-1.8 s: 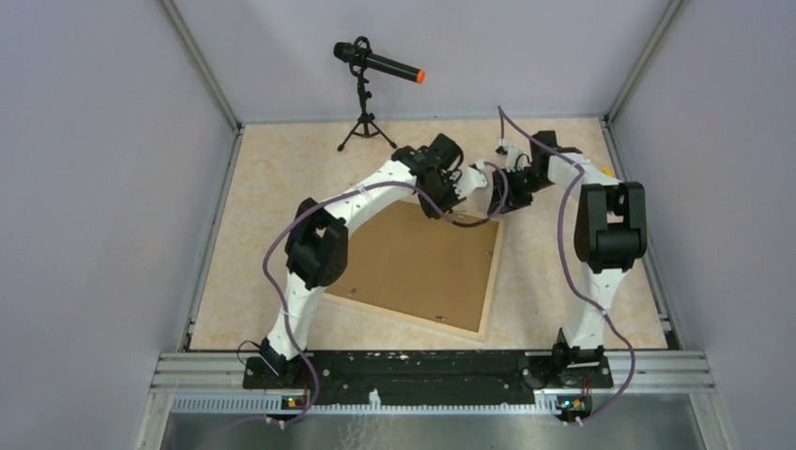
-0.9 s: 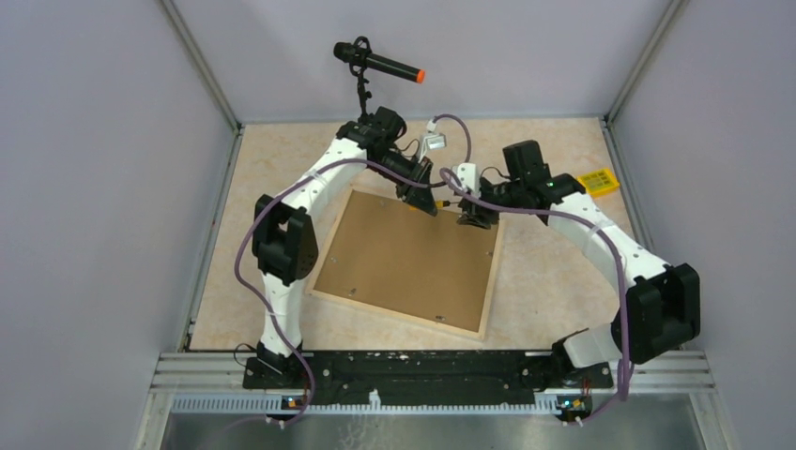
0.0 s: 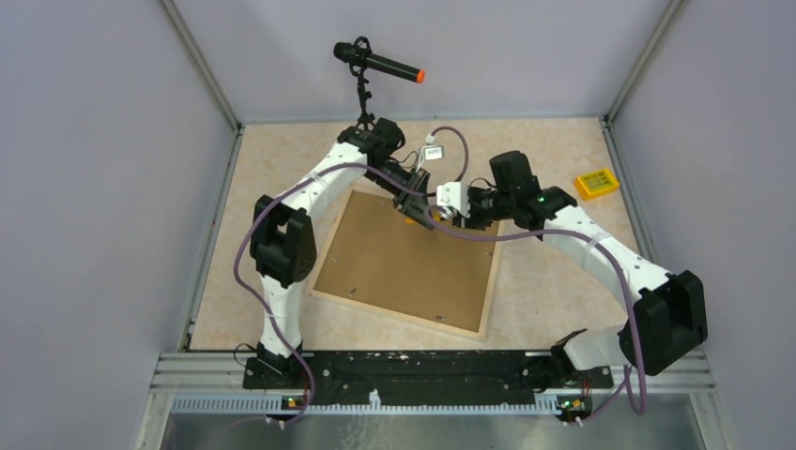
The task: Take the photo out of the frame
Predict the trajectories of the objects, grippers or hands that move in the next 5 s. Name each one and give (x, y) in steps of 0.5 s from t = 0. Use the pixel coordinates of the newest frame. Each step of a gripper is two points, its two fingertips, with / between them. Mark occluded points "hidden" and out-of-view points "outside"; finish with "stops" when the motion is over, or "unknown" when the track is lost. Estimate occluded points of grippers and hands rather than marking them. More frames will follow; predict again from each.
orange-handled screwdriver: (424, 220) (425, 197) (424, 188) (427, 189) (448, 200) hidden hidden hidden hidden hidden hidden
robot's left gripper: (433, 225)/(433, 226) (406, 205)/(414, 205) (421, 187)/(426, 183) (433, 188)/(434, 187) (448, 191)/(450, 194) (461, 202)/(463, 205) (463, 208)/(464, 211) (462, 209)/(463, 213) (459, 205)/(460, 209) (460, 209)/(460, 213) (459, 216)/(459, 220)
robot's right gripper: (454, 219)/(454, 205) (446, 204)/(446, 204) (439, 199)/(440, 199) (438, 208)/(444, 196) (500, 216)/(516, 212) (496, 228)/(510, 230) (496, 235)/(508, 238) (493, 235)/(504, 237) stops

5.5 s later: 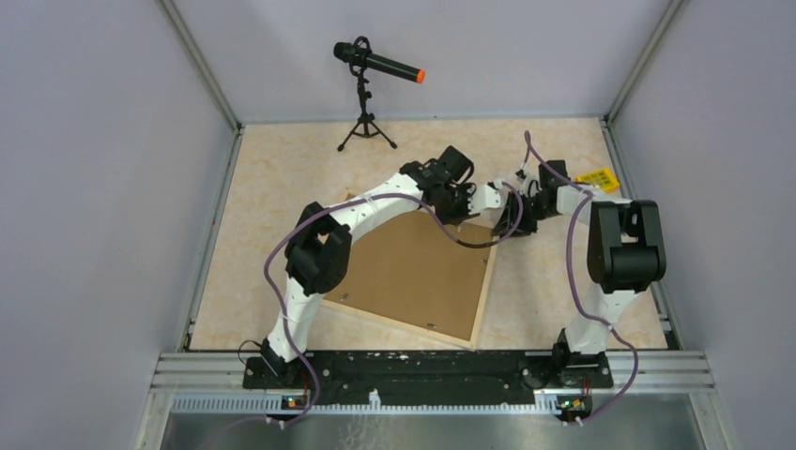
orange-handled screwdriver: (459, 220) hidden (475, 242) hidden hidden hidden hidden hidden hidden hidden hidden
robot's left gripper: (458, 220)/(458, 224) (468, 233)/(468, 237) (480, 241)/(480, 245) (484, 249)/(483, 253) (481, 255)/(480, 259) (483, 243)/(482, 247) (485, 248)/(484, 252) (484, 252)/(483, 256) (482, 254)/(480, 258) (478, 255)/(475, 258) (469, 254)/(466, 257)

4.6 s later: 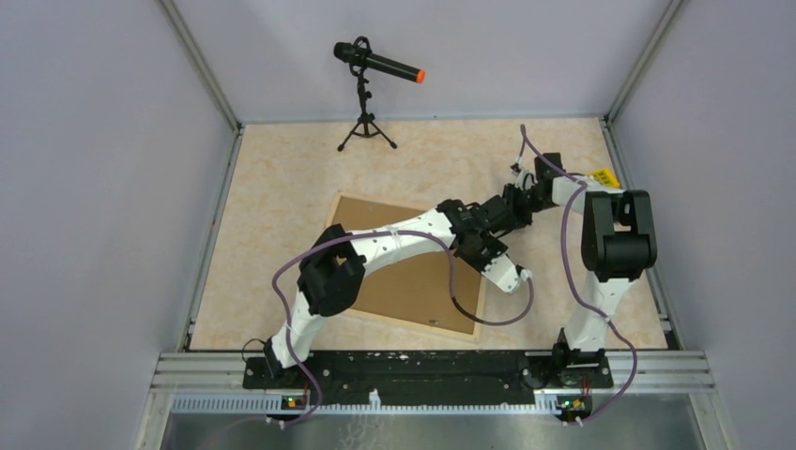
white wooden picture frame: (404, 264) (402, 262) (402, 261) (402, 261) (402, 261) (402, 261) (402, 261) (402, 261) (402, 260) (405, 255) (411, 244)
brown backing board: (404, 264) (402, 262) (402, 261) (402, 261) (402, 261) (402, 261) (402, 261) (402, 261) (402, 260) (405, 255) (411, 244)
orange-handled screwdriver: hidden hidden hidden (415, 221) (415, 223) (440, 204) (525, 200) (556, 199) (561, 202) stops
robot's left gripper: (477, 254)/(474, 258) (457, 254)/(454, 257) (420, 211)/(421, 214) (414, 220)/(415, 221) (414, 225)/(415, 225) (390, 211)/(400, 219) (385, 297)/(382, 328) (394, 290)/(391, 319) (400, 313)/(394, 333) (410, 315)/(410, 318) (432, 291)/(432, 293)
robot's right gripper: (489, 227)/(493, 229) (487, 226)/(491, 228) (484, 204)/(497, 202) (441, 239)/(446, 212) (420, 243)/(421, 238) (456, 216)/(456, 216) (548, 252)/(549, 252) (563, 225)/(564, 225) (563, 221)/(575, 220) (540, 210)/(560, 209) (501, 240)/(516, 252)

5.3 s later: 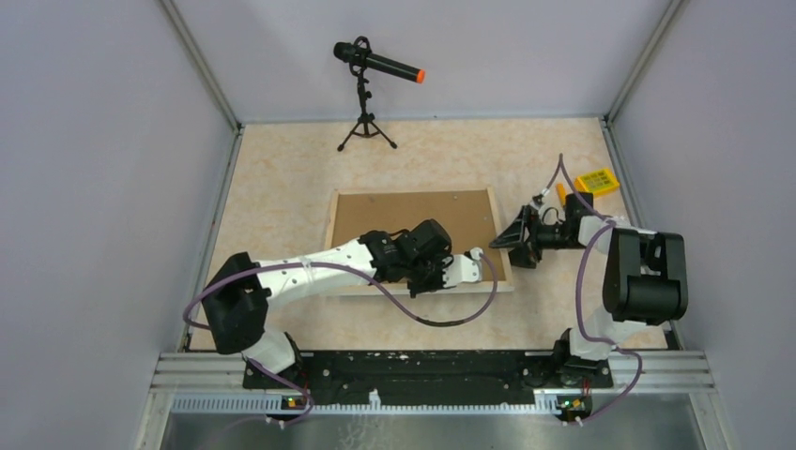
white wooden picture frame: (414, 237) (413, 233) (413, 231) (413, 229) (414, 223) (406, 240) (413, 262) (419, 270) (419, 261) stops
colour photo print: hidden hidden hidden hidden hidden (403, 251) (413, 265) (420, 275) (419, 264) stops
robot's left gripper: (434, 286)/(434, 288) (428, 255)/(431, 277) (418, 258)/(420, 292) (408, 262)/(409, 271) (423, 235)/(424, 244) (415, 212)/(418, 218) (412, 209)/(413, 214) (413, 220)/(413, 224) (395, 177)/(406, 200) (316, 236)/(347, 240) (317, 256)/(344, 256)
robot's right gripper: (490, 245)/(498, 259) (487, 251)/(487, 256) (487, 251)/(487, 256) (487, 251)/(487, 255) (508, 200)/(514, 217) (529, 191)/(540, 206) (527, 205)/(538, 218) (523, 222)/(535, 234) (511, 239)/(527, 248) (497, 252)/(519, 250) (496, 266)/(516, 263)

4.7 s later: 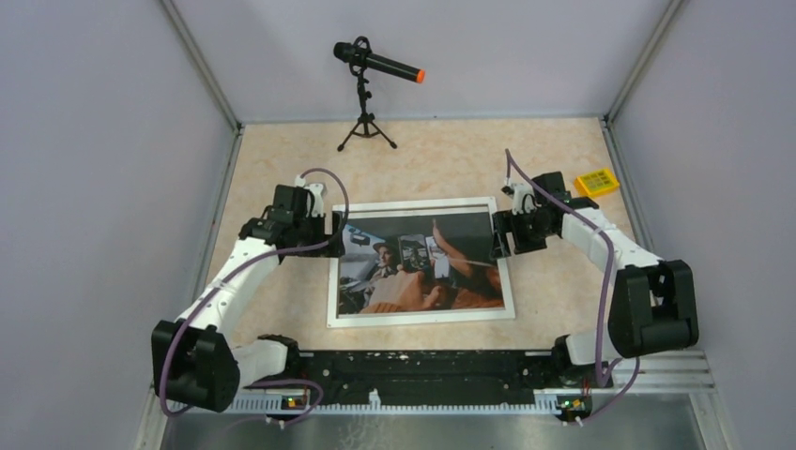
white wooden picture frame: (419, 260) (419, 258) (417, 249) (418, 241) (419, 236) (417, 225) (417, 216) stops
colour photo print: (419, 262) (419, 261) (417, 253) (418, 248) (418, 246) (416, 241) stops
robot's left gripper: (313, 250)/(344, 251) (325, 260)/(342, 260) (334, 249)/(339, 249) (334, 240)/(340, 240) (336, 239)/(341, 239) (336, 224)/(341, 224) (327, 213)/(344, 213) (359, 222)/(370, 248) (379, 284)/(378, 302) (391, 285)/(389, 296) (393, 282)/(392, 292)
robot's right gripper: (493, 256)/(515, 252) (497, 264)/(512, 263) (499, 255)/(500, 255) (500, 242)/(503, 242) (499, 242)/(501, 242) (496, 226)/(499, 226) (491, 214)/(504, 213) (495, 224)/(509, 224) (453, 264)/(458, 262) (441, 269)/(441, 269) (442, 275)/(442, 275)

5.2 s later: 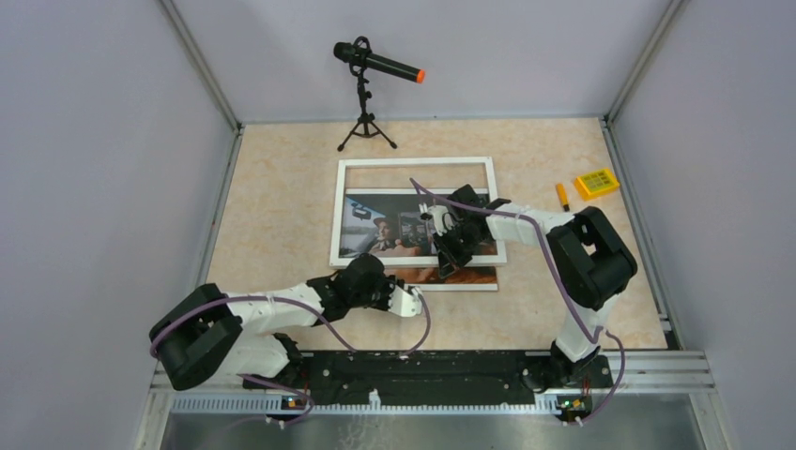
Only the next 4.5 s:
robot's left gripper: (392, 283)/(392, 289) (394, 280)/(394, 283) (391, 281)/(391, 286) (387, 286)/(387, 288) (389, 284)/(389, 285) (373, 281)/(373, 288) (378, 278)/(378, 284) (388, 278)/(387, 287) stops

